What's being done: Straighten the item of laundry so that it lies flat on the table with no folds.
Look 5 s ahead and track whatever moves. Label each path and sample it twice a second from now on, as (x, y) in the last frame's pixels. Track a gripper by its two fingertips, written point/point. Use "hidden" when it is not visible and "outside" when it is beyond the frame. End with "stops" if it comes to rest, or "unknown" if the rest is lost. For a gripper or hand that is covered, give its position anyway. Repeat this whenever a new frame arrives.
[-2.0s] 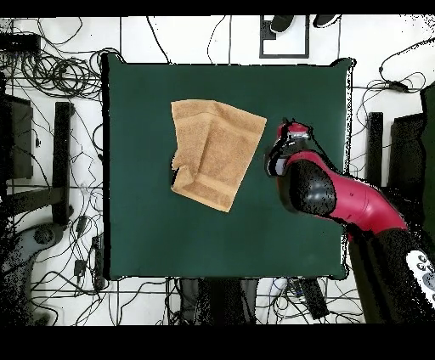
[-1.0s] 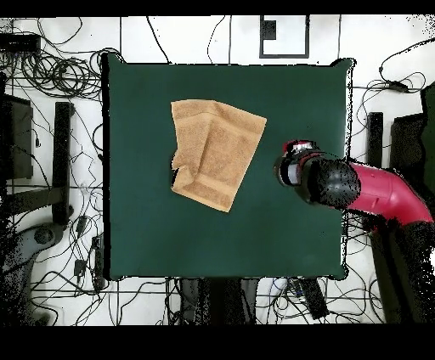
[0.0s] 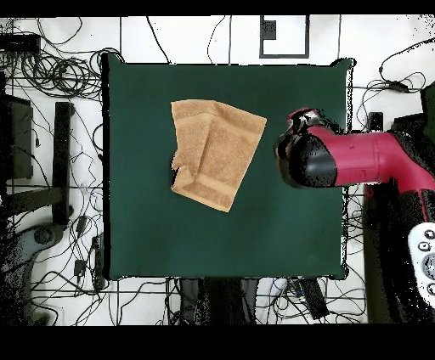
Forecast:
gripper: (313, 112)/(319, 127) (339, 111)/(345, 125) (327, 111)/(332, 124) (300, 105)/(304, 118) (294, 96)/(297, 110) (280, 89)/(284, 103) (248, 84)/(253, 97) (230, 84)/(235, 97) (227, 92)/(233, 105) (226, 94)/(233, 107) (227, 98)/(234, 111)

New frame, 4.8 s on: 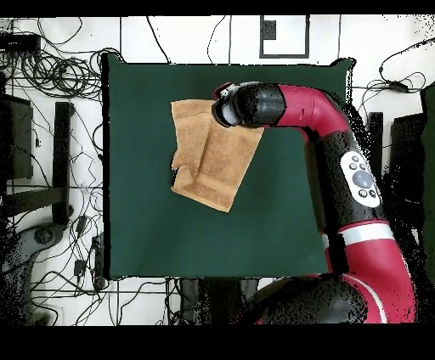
gripper: (225, 96)/(231, 109) (234, 103)/(241, 116) (244, 114)/(252, 126) (245, 118)/(253, 129) (245, 122)/(252, 133) (247, 125)/(254, 136) (247, 128)/(255, 139) stops

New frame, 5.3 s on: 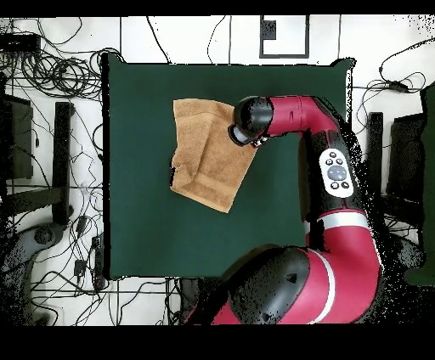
gripper: (250, 131)/(257, 141) (255, 133)/(263, 143) (268, 141)/(276, 151) (285, 149)/(293, 159) (287, 150)/(294, 160) (283, 148)/(290, 158) (277, 146)/(284, 156) (272, 144)/(280, 155) (263, 144)/(270, 154) (256, 143)/(264, 153) (256, 143)/(264, 153)

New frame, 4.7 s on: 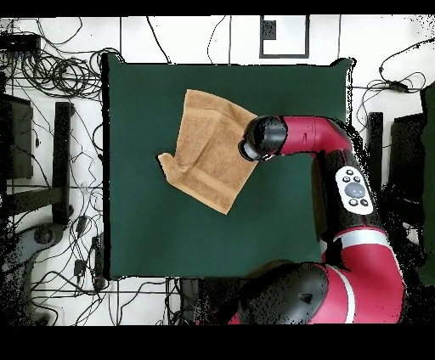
gripper: (256, 143)/(264, 153) (256, 143)/(264, 153) (250, 141)/(258, 151) (241, 140)/(250, 150) (238, 146)/(246, 156) (234, 155)/(243, 164) (228, 168)/(236, 177) (223, 180)/(232, 189) (221, 188)/(230, 197) stops

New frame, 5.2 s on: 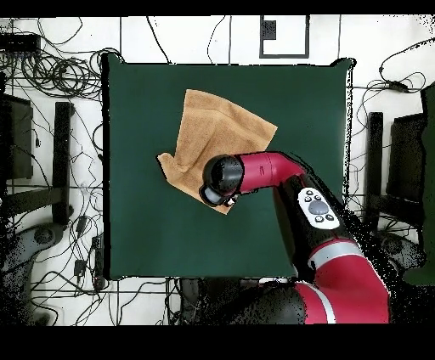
gripper: (218, 191)/(227, 200) (215, 195)/(224, 203) (212, 197)/(221, 205) (211, 197)/(221, 205) (211, 197)/(221, 205) (211, 197)/(221, 205) (214, 197)/(223, 205) (228, 199)/(237, 208) (237, 200)/(245, 209) (243, 203)/(251, 212) (252, 211)/(261, 220)

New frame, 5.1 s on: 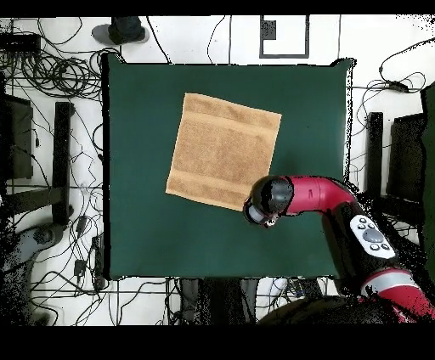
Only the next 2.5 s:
gripper: (255, 213)/(264, 223) (267, 222)/(276, 232) (272, 222)/(280, 232) (272, 213)/(281, 223) (277, 205)/(286, 216) (281, 201)/(290, 213)

